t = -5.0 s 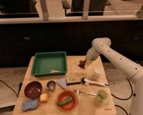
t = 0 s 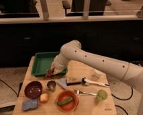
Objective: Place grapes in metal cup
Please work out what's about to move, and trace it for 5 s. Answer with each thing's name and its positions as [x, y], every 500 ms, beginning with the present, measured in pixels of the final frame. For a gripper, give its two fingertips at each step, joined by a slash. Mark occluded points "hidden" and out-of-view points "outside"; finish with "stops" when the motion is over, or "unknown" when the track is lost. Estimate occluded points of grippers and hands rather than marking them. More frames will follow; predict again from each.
bunch of red grapes: [50, 74] [50, 75] [51, 75] [51, 76] [51, 77] [51, 78] [51, 79] [51, 80] [52, 81] [52, 82] [52, 83]
robot's right gripper: [53, 73]/[52, 72] [52, 76]/[52, 75] [52, 78]/[52, 77] [52, 78]/[52, 77] [53, 79]/[52, 78] [53, 80]/[52, 79] [53, 81]/[53, 80] [53, 81]/[53, 80] [54, 82]/[53, 80] [54, 82]/[54, 81] [55, 82]/[54, 81]

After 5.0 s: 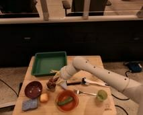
robot's right gripper: [55, 82]/[54, 81] [55, 83]/[54, 81] [55, 83]/[55, 81] [56, 83]/[55, 80] [56, 83]/[55, 80] [56, 83]/[56, 80] [57, 83]/[56, 80] [57, 82]/[56, 80] [57, 82]/[57, 80] stops

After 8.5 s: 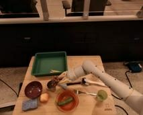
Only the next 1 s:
robot's right gripper: [58, 81]/[58, 79] [57, 80]/[57, 79] [55, 80]/[55, 79]

